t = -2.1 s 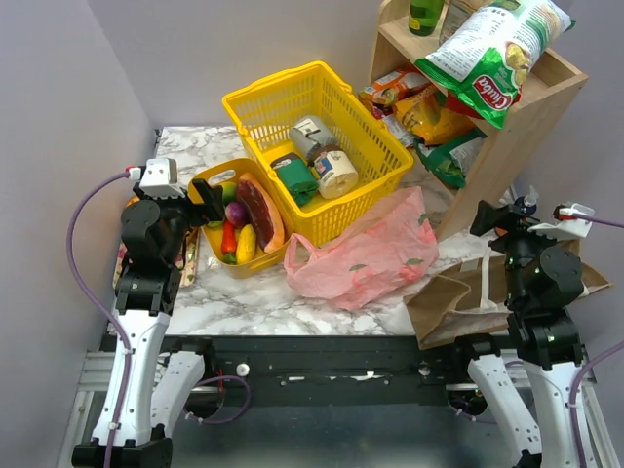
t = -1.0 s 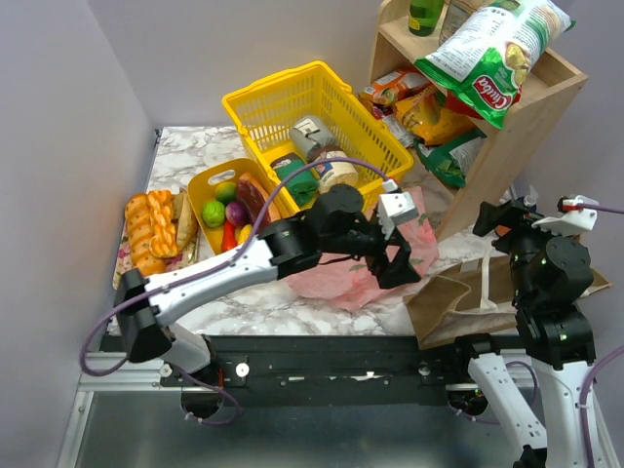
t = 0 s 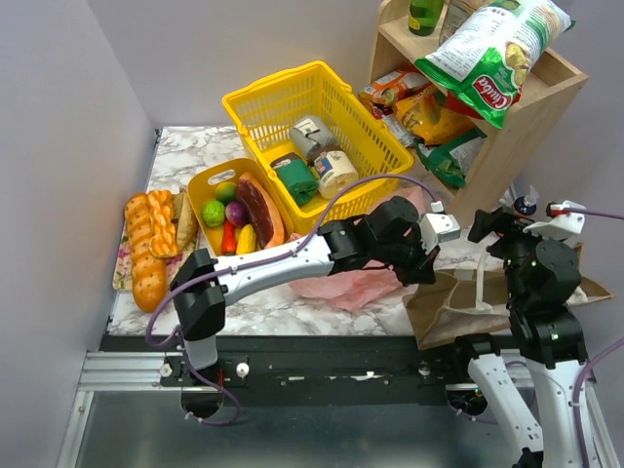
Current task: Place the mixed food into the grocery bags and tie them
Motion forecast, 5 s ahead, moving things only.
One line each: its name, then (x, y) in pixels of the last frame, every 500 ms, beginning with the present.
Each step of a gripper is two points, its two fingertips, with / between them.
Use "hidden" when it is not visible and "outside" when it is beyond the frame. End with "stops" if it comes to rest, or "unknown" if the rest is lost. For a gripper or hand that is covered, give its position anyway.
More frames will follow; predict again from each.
brown burlap tote bag: (505, 299) (443, 294) (391, 281) (381, 279) (382, 280) (382, 281) (383, 282) (383, 281) (381, 276) (378, 272) (376, 269)
pink plastic bag: (366, 254) (356, 251) (340, 245) stops
robot's left gripper: (434, 280)/(434, 280) (347, 245)/(347, 245) (308, 232)/(308, 232) (313, 236)/(313, 236) (314, 236)/(315, 238) (297, 206)/(320, 235) (326, 203)/(344, 233) (338, 231)/(343, 242) (338, 229)/(338, 229) (335, 226)/(335, 226) (332, 227)/(332, 227)
robot's right gripper: (481, 209)/(518, 223) (448, 206)/(480, 214) (412, 210)/(438, 207) (406, 221)/(427, 215) (407, 225)/(420, 221) (414, 224)/(416, 224) (416, 225)/(418, 224) (416, 223)/(418, 222) (408, 256)/(410, 252) (411, 302)/(412, 274) (419, 319)/(424, 277)

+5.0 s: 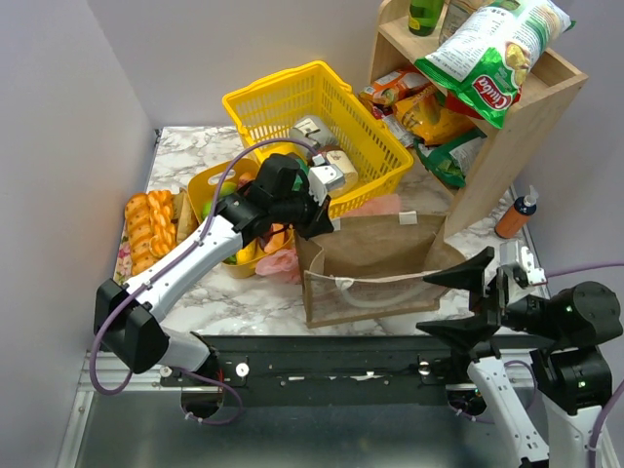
robot's left gripper: (332, 227)/(332, 227) (332, 227)/(332, 227) (331, 226)/(331, 226) (330, 226)/(330, 226) (320, 220)/(320, 220) (319, 221)/(319, 221) (324, 227)/(324, 227) (330, 231)/(330, 231) stops
robot's right gripper: (419, 319)/(424, 277) (404, 266)/(419, 240) (359, 277)/(372, 244) (347, 289)/(358, 266) (367, 305)/(367, 305) (380, 315)/(381, 314) (375, 260)/(398, 236) (414, 135)/(459, 122) (445, 101)/(493, 93) (441, 107)/(488, 94) (452, 108)/(494, 96)

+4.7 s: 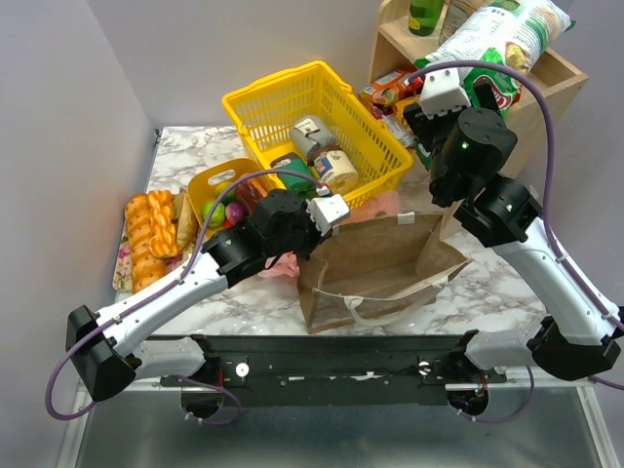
green and white Chuba chips bag: (495, 54) (497, 51) (500, 49) (515, 50) (555, 53) (563, 53) (553, 59) (522, 69) (466, 96) (430, 138) (412, 185)
robot's right gripper: (442, 111)/(486, 97) (461, 106)/(496, 96) (479, 101)/(482, 99) (512, 85)/(512, 85) (583, 73)/(583, 73) outside outside (583, 50)/(583, 50) (511, 55)/(511, 55) (463, 75)/(463, 75) (448, 127)/(448, 127)

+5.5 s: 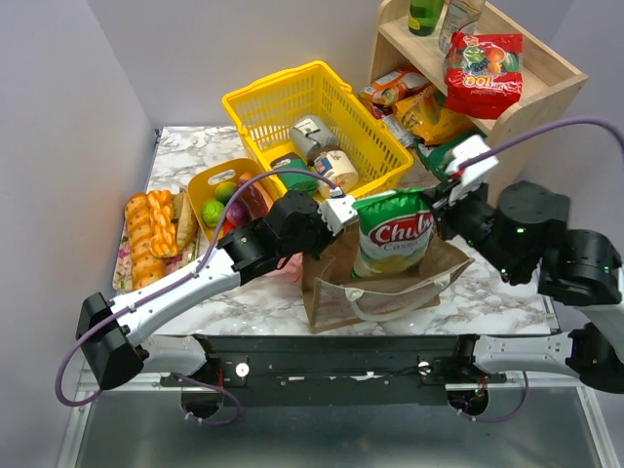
green and white Chuba chips bag: (394, 233) (371, 266) (353, 276) (356, 274) stops
robot's right gripper: (420, 190)/(420, 190) (393, 247)/(393, 247) (362, 260)/(368, 257) (357, 250)/(387, 231) (389, 119)/(429, 105) (457, 76)/(505, 68) (494, 70)/(535, 69) (486, 66)/(519, 67) (494, 64)/(512, 65) (505, 65)/(505, 65) (498, 66)/(498, 66)

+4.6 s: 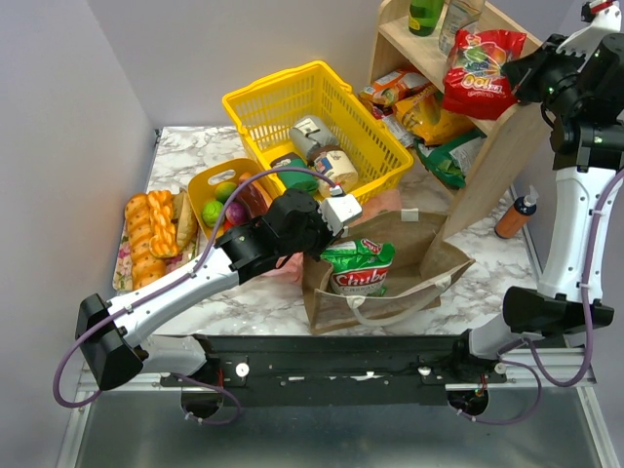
red fruit candy bag: (482, 74) (470, 79) (454, 94) (430, 155) (415, 210) (414, 228) (416, 250) (404, 268) (402, 273) (402, 274) (410, 276)
robot's left gripper: (340, 236)/(340, 236) (340, 236)/(340, 236) (340, 236)/(340, 236) (340, 235)/(340, 235) (337, 232)/(337, 232) (329, 225)/(329, 225) (324, 219)/(324, 219) (325, 219)/(325, 219) (328, 222)/(328, 222) (330, 226)/(330, 226) (340, 231)/(340, 231)
robot's right gripper: (505, 65)/(505, 65) (494, 66)/(494, 66) (473, 74)/(473, 74) (448, 129)/(448, 129) (427, 207)/(427, 207) (431, 223)/(431, 223) (426, 240)/(426, 240) (413, 243)/(434, 238) (422, 225)/(448, 213) (422, 226)/(450, 221) (449, 223)/(449, 223)

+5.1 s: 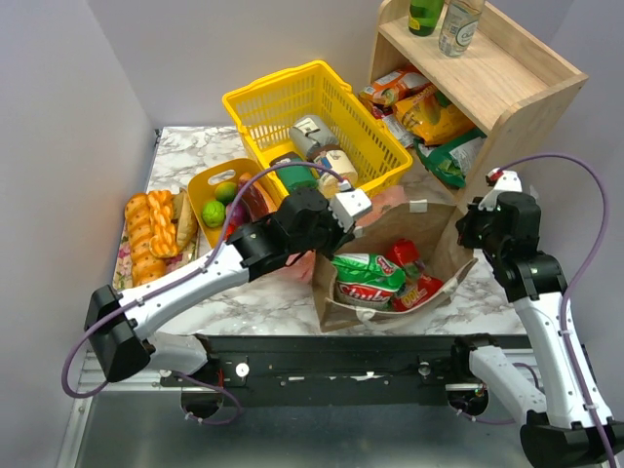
brown burlap tote bag: (394, 267) (436, 265) (464, 265) stops
pink plastic bag: (344, 241) (362, 240) (365, 239) (365, 239) (365, 239) (364, 239) (360, 241) (347, 248) (339, 254) (334, 258) (324, 273)
green and white Chuba chips bag: (368, 279) (423, 279) (448, 281) stops
red fruit candy bag: (411, 276) (459, 278) (485, 279) stops
robot's left gripper: (354, 236)/(354, 236) (415, 242)/(415, 242) (408, 228)/(426, 257) (324, 206)/(354, 230) (288, 233)/(319, 244) (295, 244)/(323, 253) (319, 243)/(320, 243) (310, 243)/(310, 243) (297, 266)/(297, 266) (296, 272)/(296, 272) (280, 262)/(280, 262)
robot's right gripper: (461, 222)/(461, 222) (518, 223)/(518, 223) (527, 206)/(565, 223) (470, 196)/(502, 196) (410, 220)/(433, 212) (364, 227)/(387, 218) (362, 213)/(386, 204) (328, 228)/(343, 219) (296, 254)/(309, 243) (293, 272)/(304, 262) (322, 287)/(339, 279)

